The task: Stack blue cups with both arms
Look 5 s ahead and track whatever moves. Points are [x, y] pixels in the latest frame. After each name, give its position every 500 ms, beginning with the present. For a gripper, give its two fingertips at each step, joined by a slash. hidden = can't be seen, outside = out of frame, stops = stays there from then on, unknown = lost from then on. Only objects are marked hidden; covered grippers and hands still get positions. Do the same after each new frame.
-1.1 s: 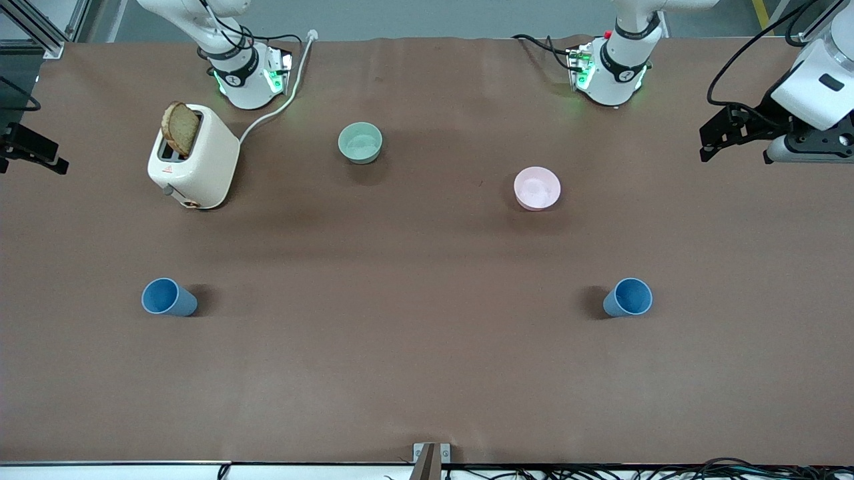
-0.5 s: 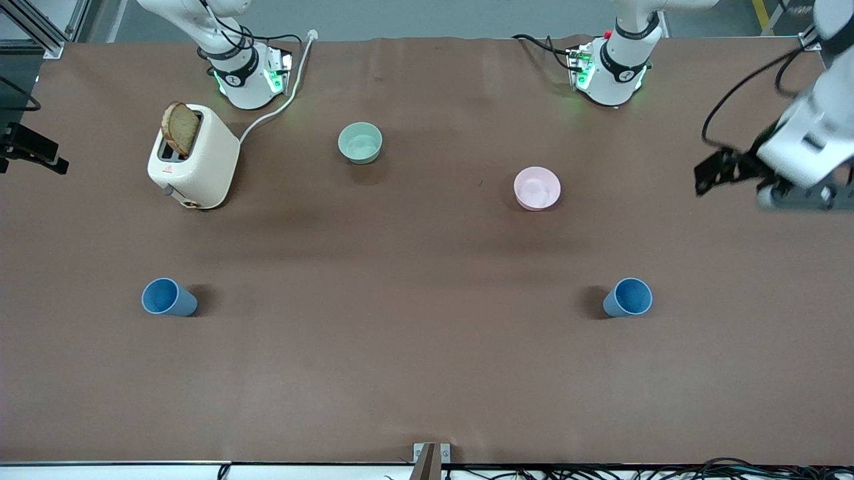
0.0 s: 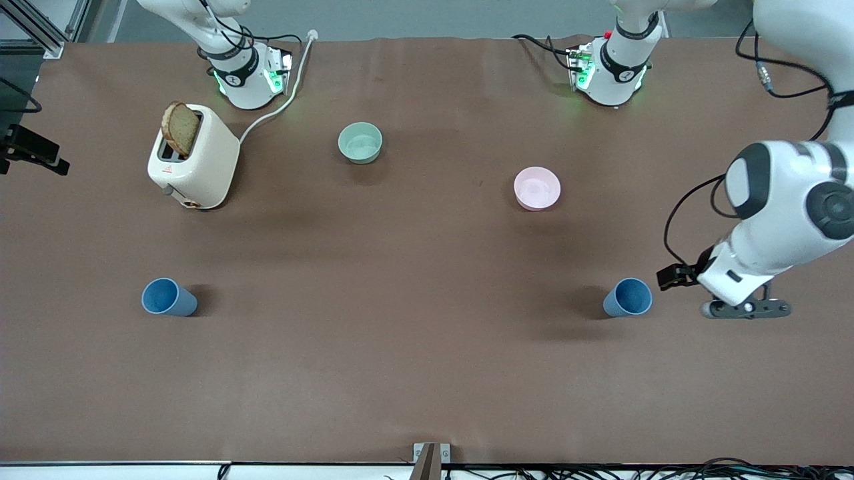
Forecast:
blue cup: [168, 297] [168, 297] [168, 297] [168, 297] [168, 297] [168, 300] [174, 282] [257, 250] [375, 220] [423, 236] [433, 237]
blue cup: [628, 297] [620, 296] [611, 295] [599, 292] [475, 251] [423, 244] [432, 260] stops
robot's left gripper: [665, 286]/[709, 285] [646, 287]/[682, 286] [637, 294]/[654, 294] [613, 294]/[615, 294] [490, 251]/[492, 250] [436, 241]/[438, 240] [444, 258]/[449, 257] [472, 284]/[507, 277] [614, 256]/[670, 251] [710, 196]/[772, 200] [723, 166]/[783, 170]
robot's right gripper: [10, 169]/[66, 170] [33, 214]/[84, 215] [59, 257]/[104, 258] [107, 286]/[144, 287] [137, 297]/[162, 297] [148, 300]/[149, 300] [145, 283]/[147, 283] [235, 249]/[236, 249] [361, 218]/[363, 218] [402, 239]/[404, 239] [417, 236]/[418, 236]

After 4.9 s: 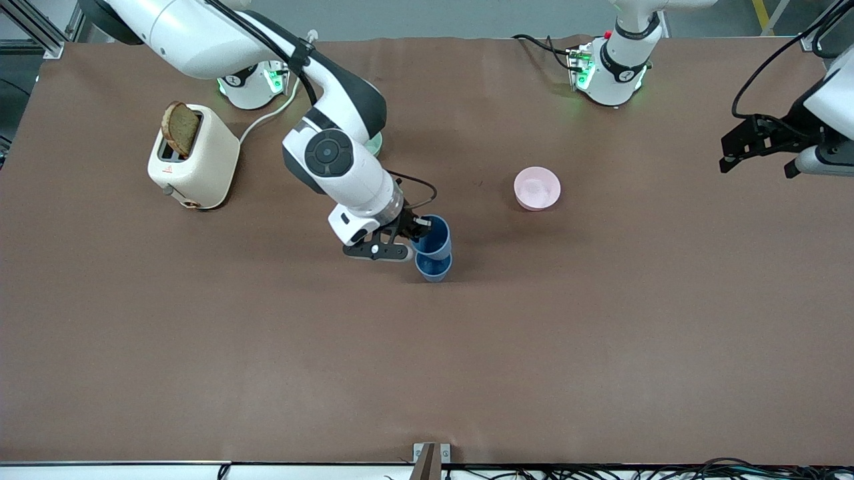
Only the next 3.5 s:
blue cup: [432, 237] [438, 239] [435, 248] [433, 258] stops
robot's right gripper: [414, 238]/[416, 238] [420, 238]/[421, 238] [415, 241]/[417, 241] [412, 245]/[418, 245] [386, 255]/[414, 256] [279, 242]/[323, 248] [136, 227]/[184, 235] [32, 171]/[85, 174]

